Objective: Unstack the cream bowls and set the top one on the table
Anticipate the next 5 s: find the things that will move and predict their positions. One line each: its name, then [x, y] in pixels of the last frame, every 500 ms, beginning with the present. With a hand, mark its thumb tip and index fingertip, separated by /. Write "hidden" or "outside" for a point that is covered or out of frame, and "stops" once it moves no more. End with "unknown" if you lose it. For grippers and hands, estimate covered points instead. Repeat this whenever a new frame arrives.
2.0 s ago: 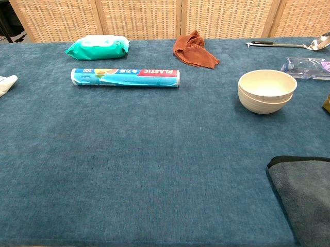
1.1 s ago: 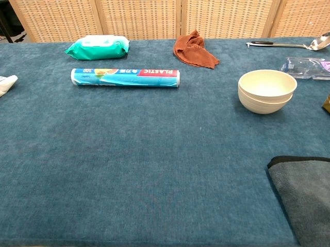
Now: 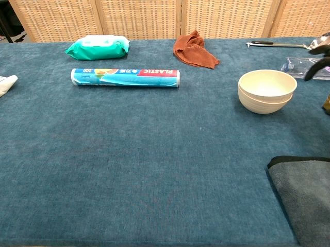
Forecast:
cream bowl: [267, 89] [267, 89] [267, 89] [267, 89] [267, 89] [267, 89] [267, 89] [269, 89] [274, 90] [277, 88] [286, 79]
cream bowl: [265, 94] [265, 94] [265, 94] [265, 94] [265, 94] [265, 94] [265, 94] [266, 94] [271, 95] [272, 95] [274, 93]
five-fingered robot hand: [325, 111]/[306, 79] [296, 103]/[277, 73] [293, 104]/[276, 76] [293, 105]/[278, 80] [294, 102]/[280, 83] [293, 103]/[282, 89] [295, 103]/[285, 91] [296, 104]/[289, 93] [296, 104]/[294, 95] [296, 101]/[295, 92] [300, 95]/[300, 86]

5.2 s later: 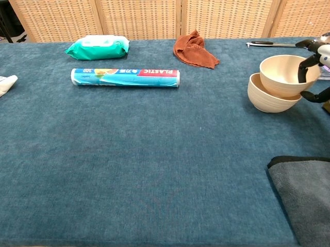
cream bowl: [289, 75] [296, 61] [292, 47] [297, 47] [300, 61] [311, 83] [298, 99] [279, 106] [270, 111] [266, 121] [261, 133]
five-fingered robot hand: [302, 93]/[302, 83] [305, 79]/[306, 67] [304, 64]/[305, 50] [312, 64]/[314, 48] [318, 80]/[322, 61] [326, 103]/[328, 84] [311, 120]/[313, 102] [290, 126]/[293, 109] [279, 131]/[282, 114] [274, 141]/[277, 124] [271, 152]/[274, 134]

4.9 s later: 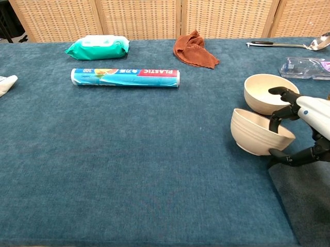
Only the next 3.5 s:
five-fingered robot hand: [270, 151]/[273, 133] [274, 154]/[274, 136] [284, 146]/[275, 119] [304, 139]/[294, 112] [321, 137]/[308, 107] outside outside outside

